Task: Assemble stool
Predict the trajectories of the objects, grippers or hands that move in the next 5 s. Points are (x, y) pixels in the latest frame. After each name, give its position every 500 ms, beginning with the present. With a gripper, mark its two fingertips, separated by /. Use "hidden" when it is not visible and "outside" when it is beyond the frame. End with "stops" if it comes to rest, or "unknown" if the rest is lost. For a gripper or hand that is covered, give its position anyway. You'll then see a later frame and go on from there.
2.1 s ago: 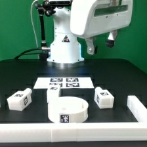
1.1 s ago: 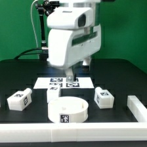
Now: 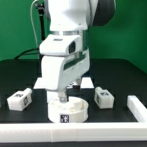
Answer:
round white stool seat: (68, 110) (68, 110) (69, 110) (64, 113) (65, 113) (76, 114) (100, 116) (112, 118) (117, 118) (119, 118) (119, 117)
gripper: (65, 101)/(75, 92) (66, 107)/(76, 98) (68, 107)/(74, 101) (71, 104)/(71, 104) (71, 104)/(71, 104) (82, 105)/(82, 104) (103, 108)/(104, 107) (115, 108)/(115, 108) (122, 109)/(122, 109) (121, 111)/(122, 107) (119, 107)/(124, 97)

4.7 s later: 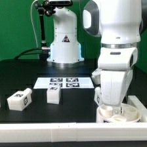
gripper: (118, 114)/(122, 104) (119, 98)/(125, 89) (100, 88)/(109, 81) (92, 91)/(108, 85) (88, 98)/(111, 94) (89, 97)/(115, 94) (94, 95)/(120, 93) (92, 93)/(118, 91) (93, 89)/(118, 88) (91, 90)/(115, 89) (96, 100)/(120, 97)

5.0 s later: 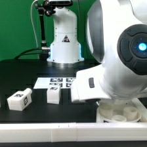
white tagged stool leg: (104, 98) hidden hidden hidden hidden (109, 82) (112, 83) (115, 82) (118, 85) (120, 88) (121, 91)
gripper: (96, 100)/(120, 97) (96, 104)/(119, 102) (101, 104)/(113, 103) (100, 100)/(112, 98) (98, 85)/(111, 83) (101, 87)/(115, 84) (105, 82)/(121, 80) (107, 82)/(123, 80) (109, 79)/(126, 77) (114, 80)/(131, 78) (115, 82)/(131, 80)

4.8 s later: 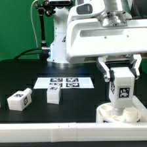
white tagged stool leg: (121, 90) (121, 94) (121, 97) (120, 100) (120, 100) (118, 101) stops
gripper: (114, 80)/(131, 79) (115, 83)/(131, 82) (113, 88)/(129, 87) (112, 92)/(128, 90) (112, 92)/(128, 91) (106, 93)/(135, 91) (103, 82)/(134, 79) (103, 81)/(134, 78) (106, 81)/(137, 77) (105, 83)/(137, 79) (106, 82)/(139, 80)

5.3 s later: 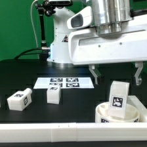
white tagged stool leg: (118, 101) (118, 101) (120, 101) (121, 101) (123, 101) (129, 102) (133, 102) (135, 102) stops
gripper: (103, 85)/(133, 84) (106, 88)/(135, 88) (107, 92)/(136, 93) (113, 94)/(129, 94) (115, 94)/(130, 94) (125, 94)/(134, 97) (131, 93)/(135, 96) (132, 88)/(143, 93) (127, 90)/outside (128, 89)/outside (127, 92)/outside

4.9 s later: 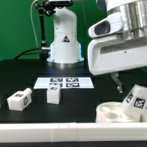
round white stool seat: (118, 116) (118, 116) (118, 116) (118, 116) (118, 116) (118, 116) (116, 115) (116, 112) (114, 111) (115, 111) (117, 113)
white tagged stool leg: (136, 102) (136, 102) (136, 102) (136, 102) (136, 102) (135, 102) (132, 102) (129, 100) (125, 99) (126, 99) (131, 99)
gripper: (126, 91)/outside (131, 91)/outside (132, 92)/outside (141, 90)/(146, 86) (146, 97)/(137, 92) (143, 96)/(138, 94) (141, 96)/(138, 94) (130, 96)/(134, 92) (126, 96)/(136, 92) (117, 95)/(131, 93) (124, 94)/(140, 93)

